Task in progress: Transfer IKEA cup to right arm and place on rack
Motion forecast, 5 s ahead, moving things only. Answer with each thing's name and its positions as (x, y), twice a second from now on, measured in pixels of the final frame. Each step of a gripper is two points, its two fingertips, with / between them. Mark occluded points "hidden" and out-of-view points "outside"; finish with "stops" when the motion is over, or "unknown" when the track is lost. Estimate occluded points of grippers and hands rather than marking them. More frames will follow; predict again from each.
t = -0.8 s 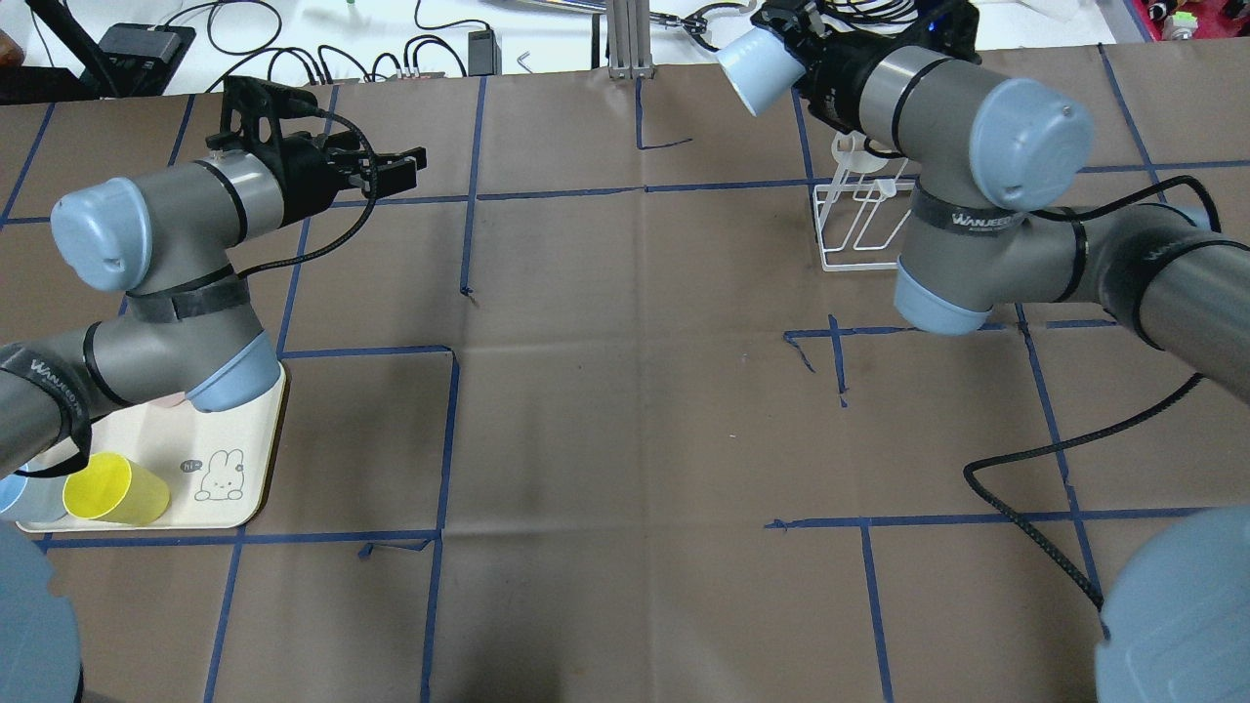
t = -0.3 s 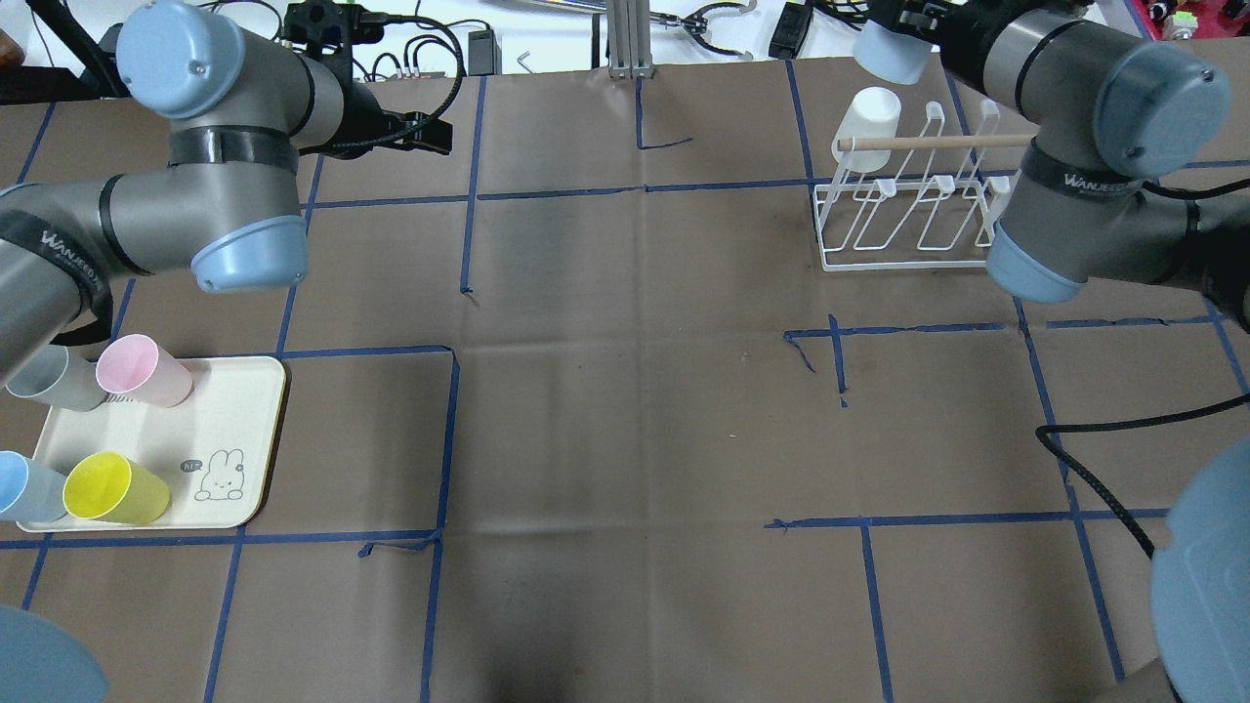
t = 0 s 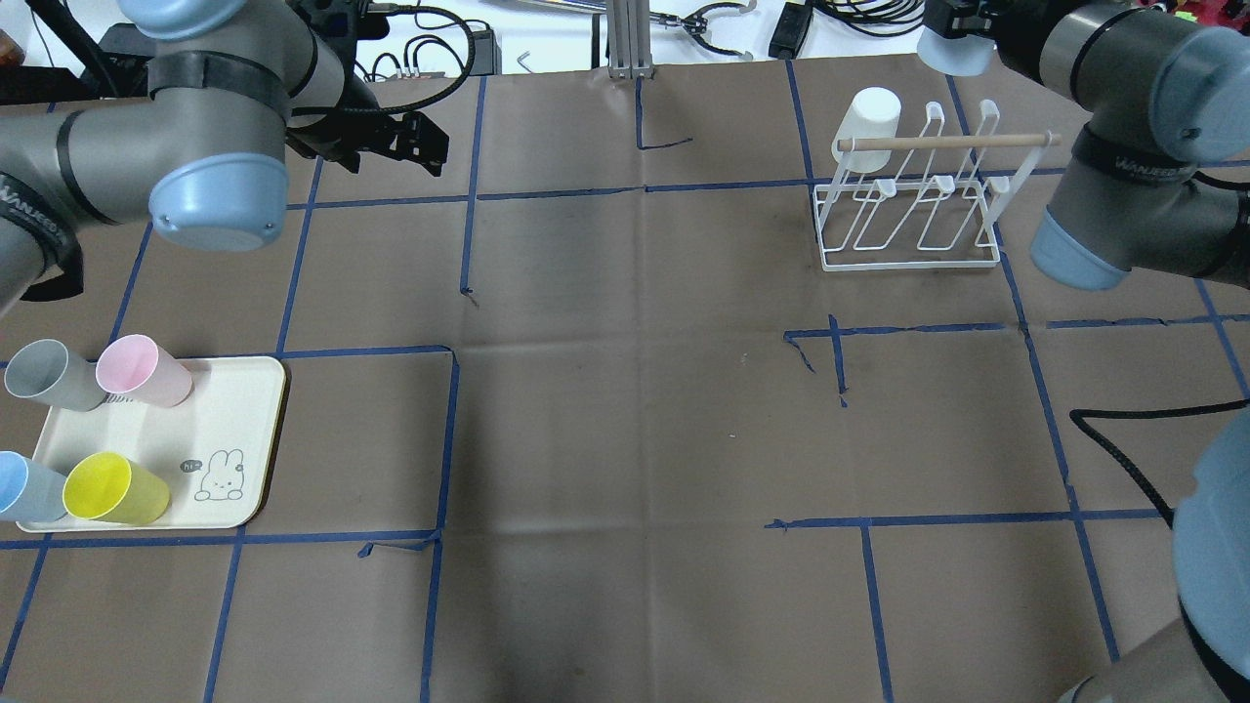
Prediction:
light blue cup: (955, 43) (990, 54) (1023, 65) (1023, 67) (1013, 75) (990, 106) (970, 139) stops
robot's left gripper: (357, 166)/(432, 168) (295, 214)/(384, 217) (281, 233)/(376, 235) (280, 234)/(374, 236) stops
robot's right gripper: outside (984, 19)/(1037, 12) (999, 55)/(1050, 50) (999, 49)/(1051, 44) (982, 55)/(1033, 49) (970, 74)/(1021, 70) (964, 78)/(1032, 73) (968, 70)/(1038, 66) (979, 85)/(1050, 89) (970, 153)/(1055, 159) (860, 253)/(956, 256)

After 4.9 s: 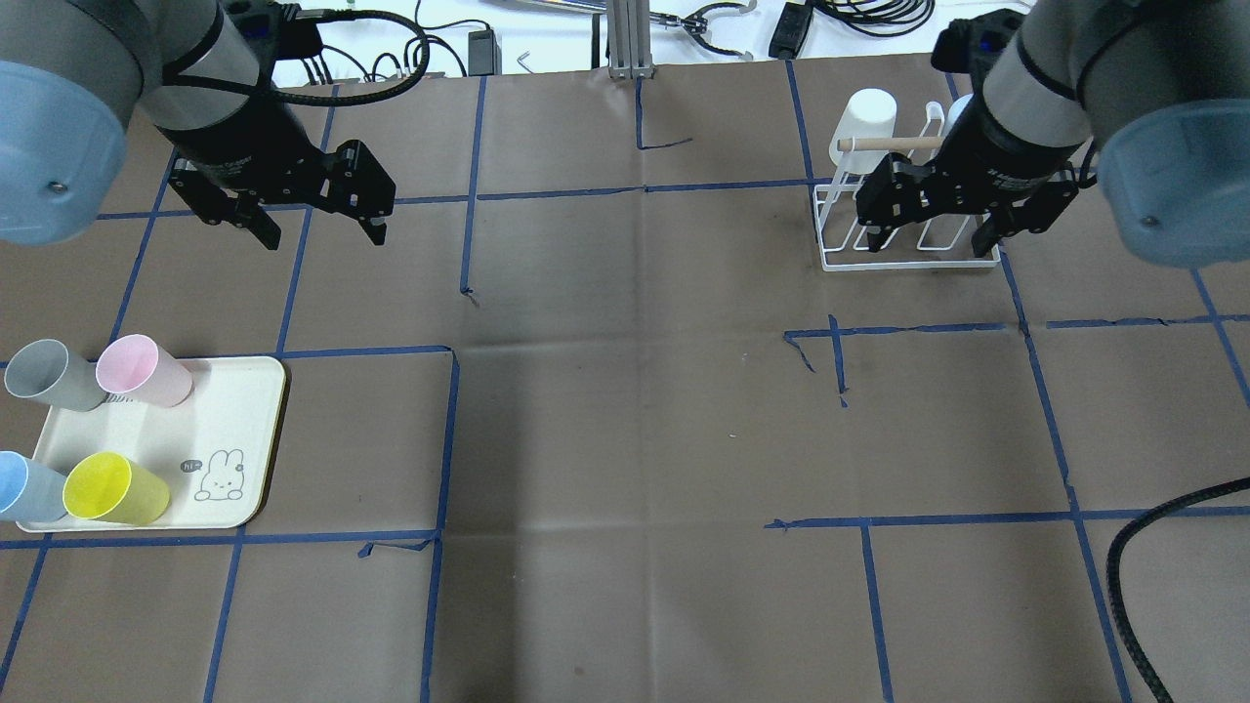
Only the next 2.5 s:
robot's right gripper: (871, 247)/(966, 252) (830, 273)/(928, 271) stops

